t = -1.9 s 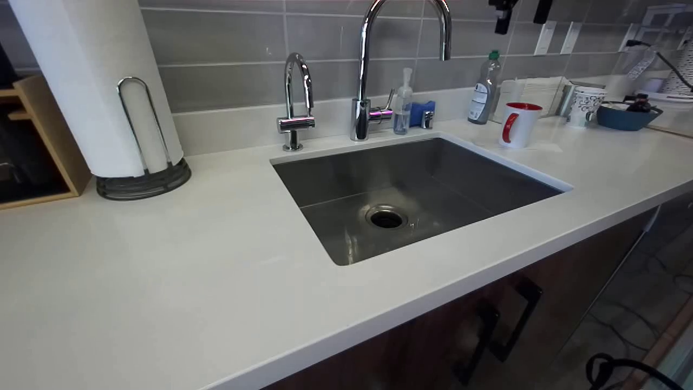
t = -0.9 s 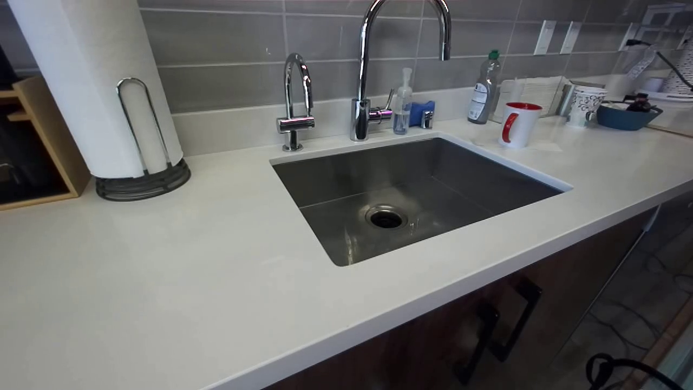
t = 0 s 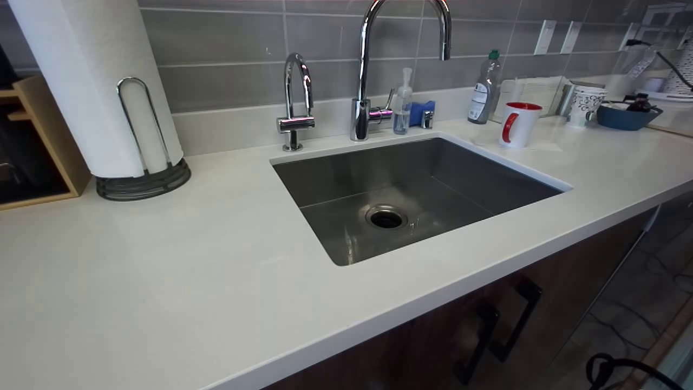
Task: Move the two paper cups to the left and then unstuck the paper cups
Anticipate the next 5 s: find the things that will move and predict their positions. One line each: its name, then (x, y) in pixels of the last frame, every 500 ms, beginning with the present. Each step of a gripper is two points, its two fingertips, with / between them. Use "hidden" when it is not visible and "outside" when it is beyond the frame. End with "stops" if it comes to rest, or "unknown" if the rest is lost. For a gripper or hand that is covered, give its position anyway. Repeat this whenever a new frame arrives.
gripper: outside outside (593, 41)/(559, 42) (591, 70)/(559, 73) (587, 73)/(556, 76) (569, 83)/(540, 85) (577, 86)/(546, 91) (586, 86)/(555, 93) (577, 94)/(558, 98) (573, 93)/(560, 96) (560, 90)/(558, 90)

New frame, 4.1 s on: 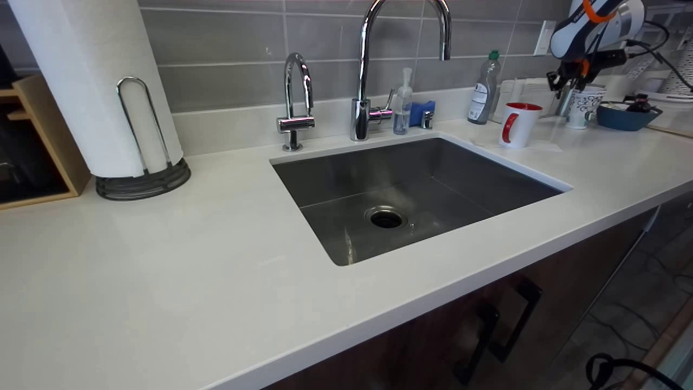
patterned paper cup: (586, 106) (579, 105) (573, 104) (567, 102) (559, 103) (553, 104) (550, 104) (547, 103) (542, 103) (536, 103) (528, 105)
patterned paper cup: (584, 109) (578, 109) (571, 108) (566, 107) (558, 107) (552, 108) (549, 108) (546, 107) (541, 107) (535, 107) (527, 110)
gripper: (575, 93)/(558, 97) (570, 93)/(561, 95) (557, 90)/(556, 90) (554, 88)/(552, 88) (549, 89)/(547, 89) (542, 88)/(541, 88) (542, 88)/(540, 88) (540, 88)/(538, 88) (530, 83)/(529, 83) (527, 83)/(525, 83) (519, 86)/(518, 86)

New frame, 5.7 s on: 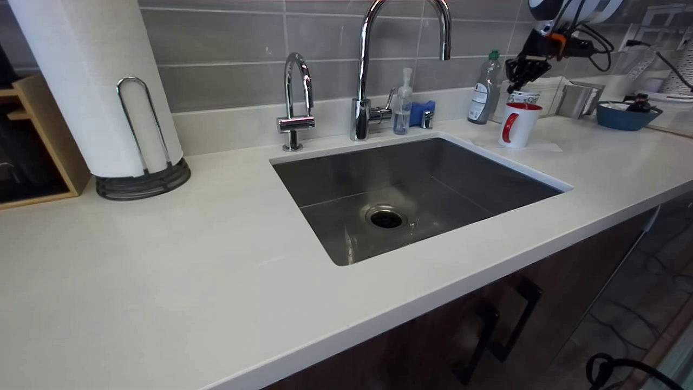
patterned paper cup: (522, 110) (522, 111) (521, 111) (521, 112) (522, 110) (526, 108) (533, 106) (537, 108) (541, 110) (544, 102) (554, 76)
patterned paper cup: (521, 115) (520, 115) (520, 116) (520, 116) (521, 115) (525, 112) (531, 111) (535, 112) stops
gripper: (514, 93)/(510, 93) (523, 89)/(505, 88) (522, 90)/(508, 89) (520, 92)/(512, 92) (519, 92)/(513, 92) (518, 90)/(517, 90) (529, 85)/(528, 85) (536, 85)/(535, 85) (534, 89)/(534, 89) (537, 87)/(536, 87) (552, 52)/(552, 52)

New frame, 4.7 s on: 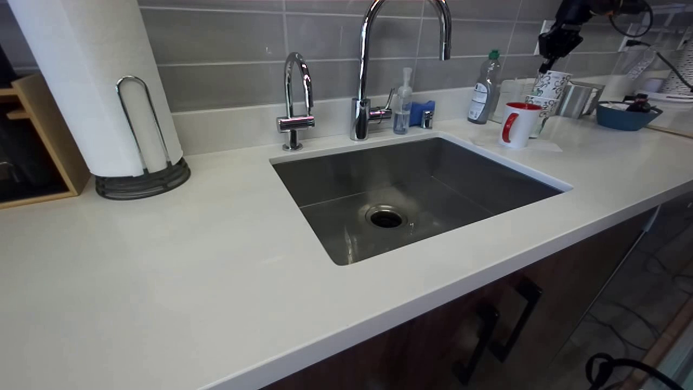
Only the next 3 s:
patterned paper cup: (547, 93) (560, 61) (565, 70) (564, 93) (559, 109) (557, 114) (557, 114)
gripper: (544, 73)/(543, 73) (558, 39)/(557, 39) (568, 38)/(567, 38) (559, 74)/(558, 74) (549, 98)/(548, 98) (552, 85)/(537, 85) (569, 55)/(540, 55)

